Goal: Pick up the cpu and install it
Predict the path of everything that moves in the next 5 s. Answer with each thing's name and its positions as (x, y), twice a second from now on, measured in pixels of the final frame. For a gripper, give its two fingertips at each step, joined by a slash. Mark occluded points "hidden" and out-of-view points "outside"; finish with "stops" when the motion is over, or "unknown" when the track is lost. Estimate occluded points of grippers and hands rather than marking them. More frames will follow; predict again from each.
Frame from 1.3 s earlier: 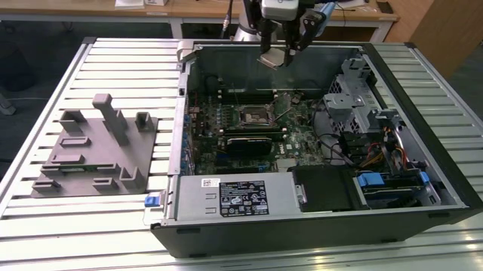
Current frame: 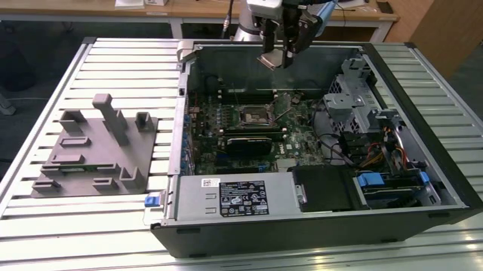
silver square CPU: (274, 59) (274, 59) (274, 59) (274, 59) (274, 60) (274, 61) (275, 62) (274, 64) (274, 65) stops
gripper: (285, 69)/(268, 58) (284, 70)/(269, 58) (284, 71)/(270, 58) (283, 71)/(271, 58) (282, 72)/(271, 59) (282, 73)/(272, 59) (281, 74)/(273, 60) (280, 76)/(273, 61) (278, 78)/(272, 64) (277, 80)/(272, 66) (277, 82)/(272, 67)

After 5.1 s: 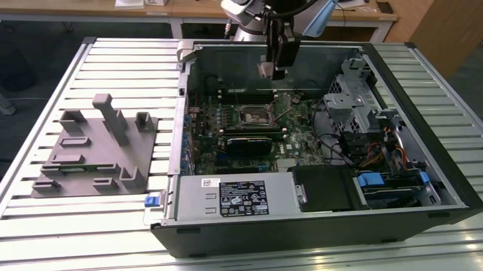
silver square CPU: (272, 69) (272, 71) (271, 73) (271, 75) (270, 77) (269, 79) (267, 80) (265, 81) (264, 82) stops
gripper: (277, 82)/(271, 68) (276, 84)/(271, 69) (276, 85)/(271, 71) (276, 87)/(270, 73) (275, 89)/(270, 75) (274, 92)/(269, 78) (271, 93)/(267, 78) (269, 93)/(264, 79) (268, 94)/(264, 79) stops

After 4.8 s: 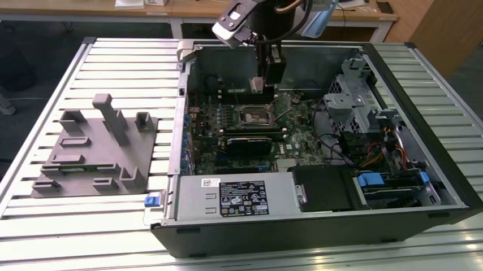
silver square CPU: (263, 84) (263, 85) (262, 86) (261, 87) (260, 89) (260, 90) (260, 91) (260, 93) stops
gripper: (267, 96)/(263, 82) (267, 97)/(263, 83) (267, 98)/(262, 84) (265, 99)/(261, 85) (264, 101)/(260, 87) (264, 102)/(260, 88) (263, 103)/(260, 89) (263, 105)/(259, 90) stops

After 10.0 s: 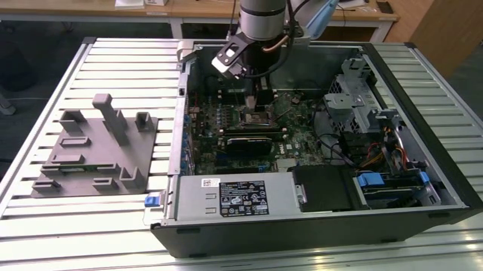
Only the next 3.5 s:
silver square CPU: (257, 102) (257, 104) (257, 106) (257, 108) (257, 110) stops
gripper: (259, 113)/(256, 100) (259, 115)/(256, 102) (259, 117)/(256, 104) (259, 119)/(256, 106) (259, 120)/(256, 107) stops

